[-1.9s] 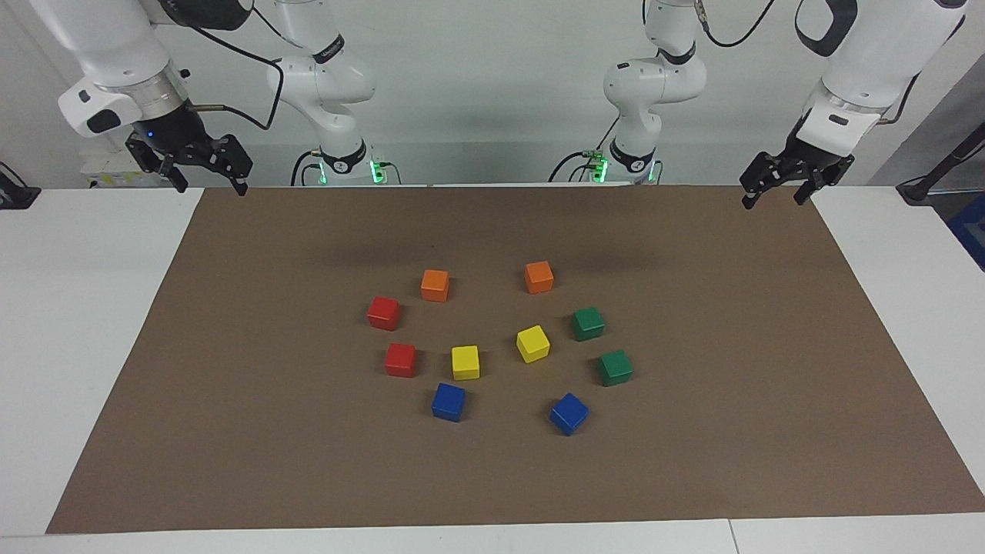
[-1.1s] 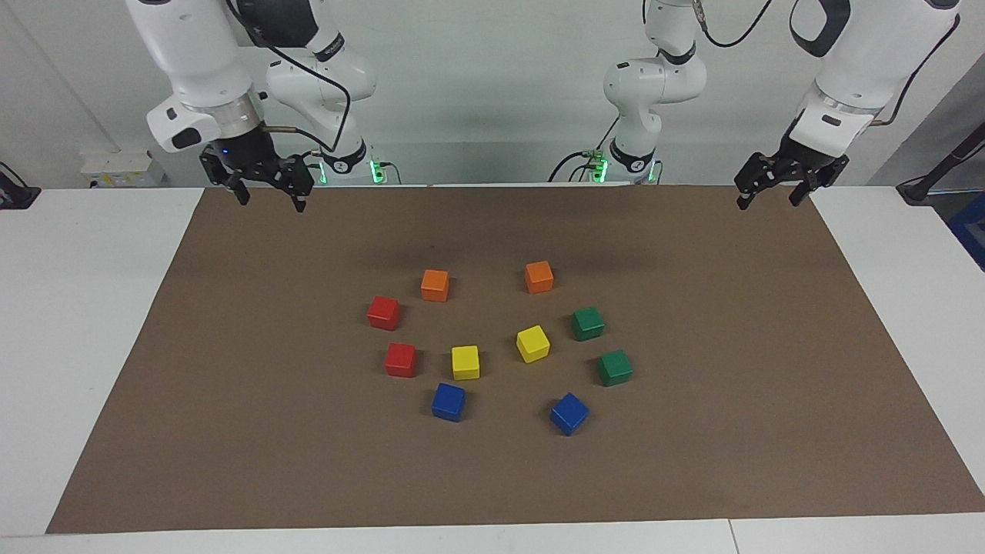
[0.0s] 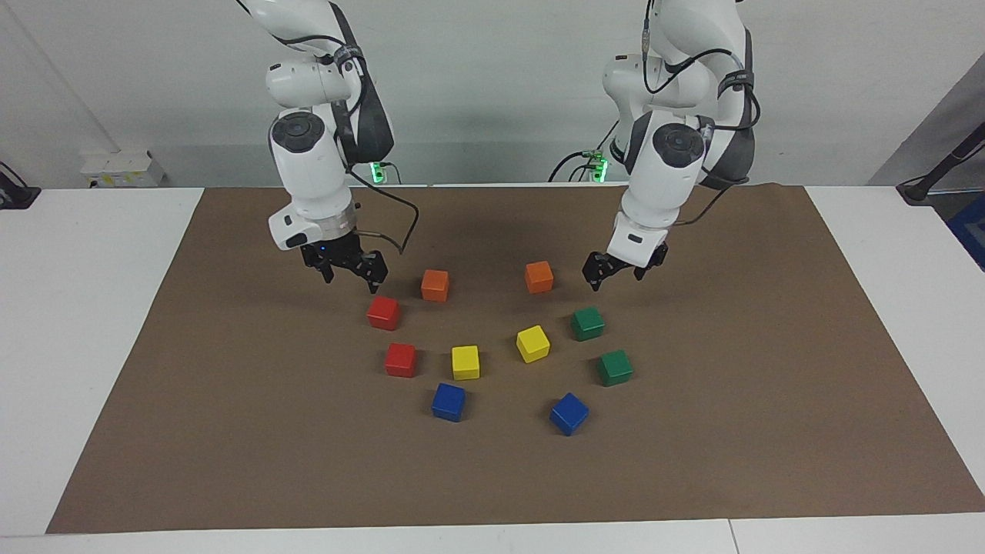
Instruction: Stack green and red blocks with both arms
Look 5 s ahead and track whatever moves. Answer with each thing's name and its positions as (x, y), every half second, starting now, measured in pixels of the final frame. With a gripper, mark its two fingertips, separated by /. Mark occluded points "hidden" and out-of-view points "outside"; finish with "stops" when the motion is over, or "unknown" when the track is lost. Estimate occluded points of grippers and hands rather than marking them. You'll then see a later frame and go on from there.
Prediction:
red block: (385, 312) (385, 312) (385, 312) (385, 312) (371, 316) (322, 328) (266, 333) (254, 336) (261, 337) stops
green block: (586, 323) (586, 323) (586, 323) (585, 324) (610, 322) (705, 312) (764, 309) (775, 315) (770, 319) stops
robot's left gripper: (597, 287)/(637, 277) (576, 307)/(614, 296) (566, 324)/(602, 312) (567, 333)/(596, 324) (578, 334)/(599, 328) (677, 316)/(700, 311) (761, 312)/(783, 308) (758, 318)/(780, 315) (757, 325)/(778, 322) (755, 324)/(781, 323) (764, 317)/(806, 317)
robot's right gripper: (331, 280)/(373, 290) (354, 303)/(394, 313) (357, 309)/(395, 319) (358, 309)/(396, 318) (371, 308)/(402, 314) (335, 323)/(359, 323) (241, 333)/(268, 331) (245, 334)/(271, 332) (249, 333)/(274, 331) stops

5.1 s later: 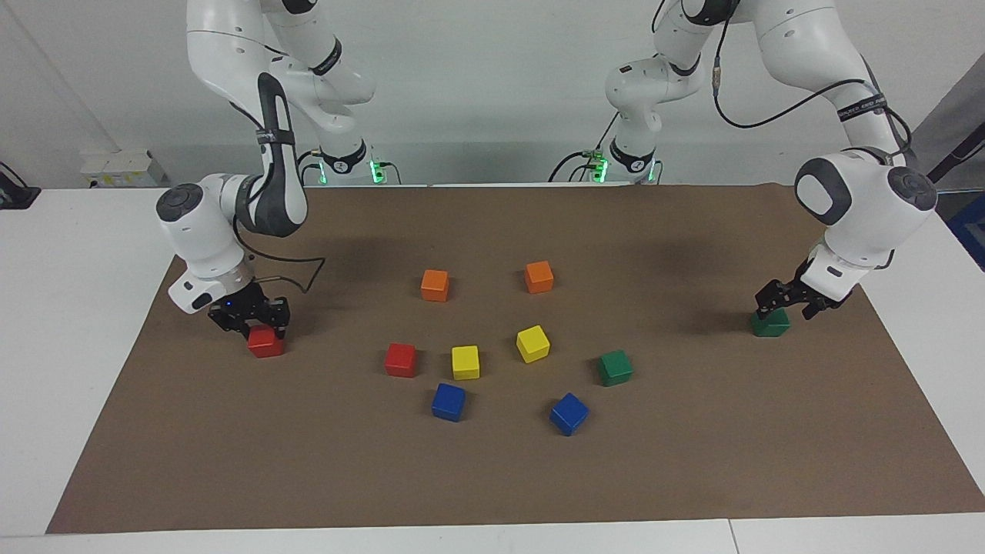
red block: (402, 360) (402, 360) (402, 360) (402, 360) (402, 360) (402, 360) (401, 360) (394, 358) (337, 337) (224, 325) (243, 328)
green block: (614, 368) (614, 368) (614, 368) (614, 368) (614, 368) (614, 368) (620, 365) (681, 341) (783, 309) stops
robot's left gripper: (763, 317)/(805, 316) (674, 331)/(716, 323) (619, 358)/(660, 347) (609, 374)/(648, 361) (611, 383)/(651, 371) (601, 389)/(635, 380) (607, 385)/(630, 379) (677, 358)/(701, 352) (774, 315)/(800, 316) (776, 320)/(801, 321) (772, 324)/(797, 325)
robot's right gripper: (251, 339)/(281, 336) (239, 331)/(284, 326) (288, 319)/(336, 321) (354, 336)/(398, 346) (370, 351)/(413, 360) (372, 357)/(417, 361) (373, 359)/(417, 362) (378, 359)/(415, 362) (307, 330)/(336, 330) (212, 328)/(242, 324) (236, 334)/(264, 331)

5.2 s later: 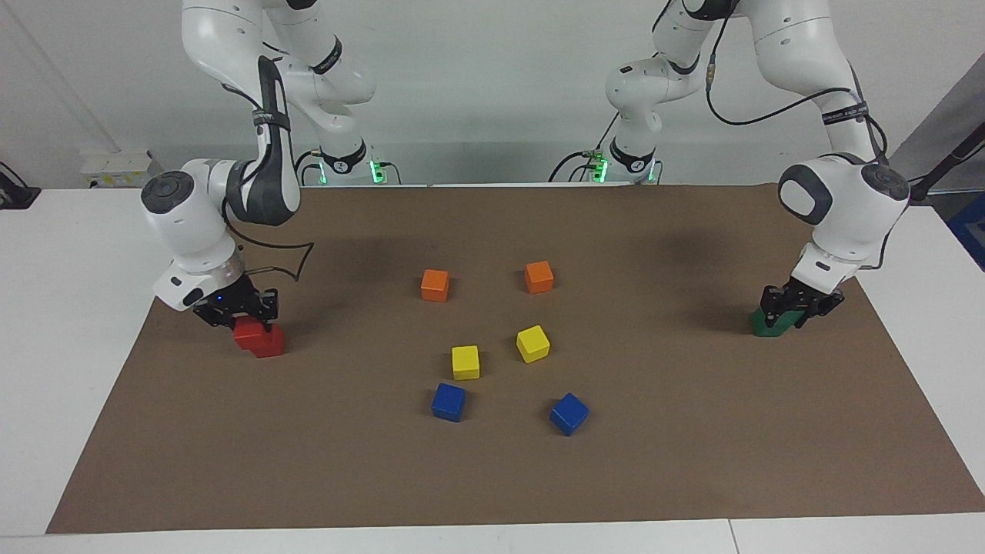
robot's left gripper: (773, 325)/(797, 325) (775, 325)/(800, 326) (773, 326)/(798, 327) (767, 326)/(797, 329) (759, 326)/(802, 329) (776, 315)/(821, 320) (801, 285)/(849, 287) (797, 244)/(844, 242) (775, 220)/(820, 214) (754, 216)/(799, 211) (751, 215)/(797, 211)
robot's right gripper: (240, 333)/(267, 329) (244, 326)/(271, 323) (243, 329)/(270, 326) (243, 329)/(270, 326) (243, 329)/(270, 326) (246, 329)/(273, 326) (246, 329)/(273, 326) (246, 329)/(273, 326) (240, 329)/(279, 324) (226, 330)/(275, 324) (234, 292)/(288, 285)

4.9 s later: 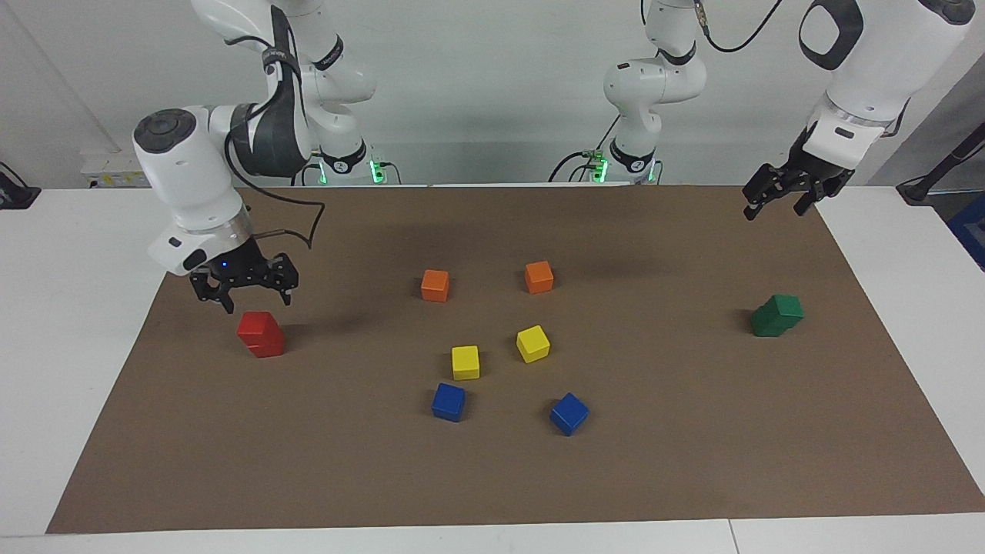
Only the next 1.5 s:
robot's right gripper: (233, 308)/(286, 301) (234, 230)/(289, 225) (221, 188)/(277, 185) (216, 189)/(273, 187)

